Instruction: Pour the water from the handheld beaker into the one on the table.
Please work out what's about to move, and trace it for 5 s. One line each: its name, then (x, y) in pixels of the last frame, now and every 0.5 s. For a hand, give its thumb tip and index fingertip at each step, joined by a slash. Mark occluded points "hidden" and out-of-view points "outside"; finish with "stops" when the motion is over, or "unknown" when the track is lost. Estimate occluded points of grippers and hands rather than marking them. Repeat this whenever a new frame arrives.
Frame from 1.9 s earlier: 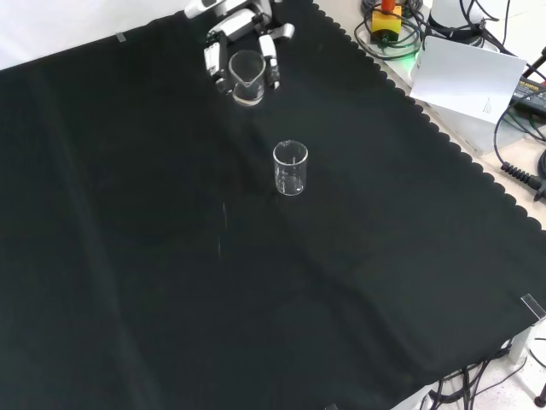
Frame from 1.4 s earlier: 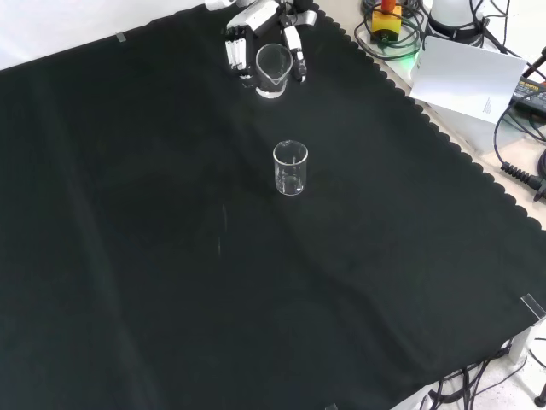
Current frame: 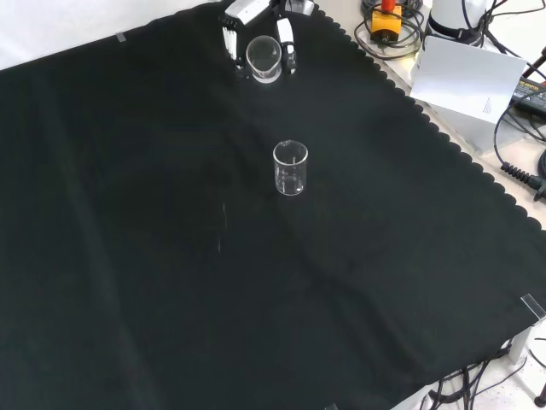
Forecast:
clear glass beaker: (264, 60) (285, 88) (295, 101) (294, 105) (292, 110) (289, 114) (288, 114) (290, 114) stops
white robot hand: (291, 71)/(241, 73) (312, 98)/(263, 102) (322, 109)/(272, 115) (320, 112)/(271, 119) (318, 117)/(269, 125) (316, 122)/(266, 130) (315, 121)/(266, 130) (317, 120)/(267, 131) (320, 123)/(269, 133) stops

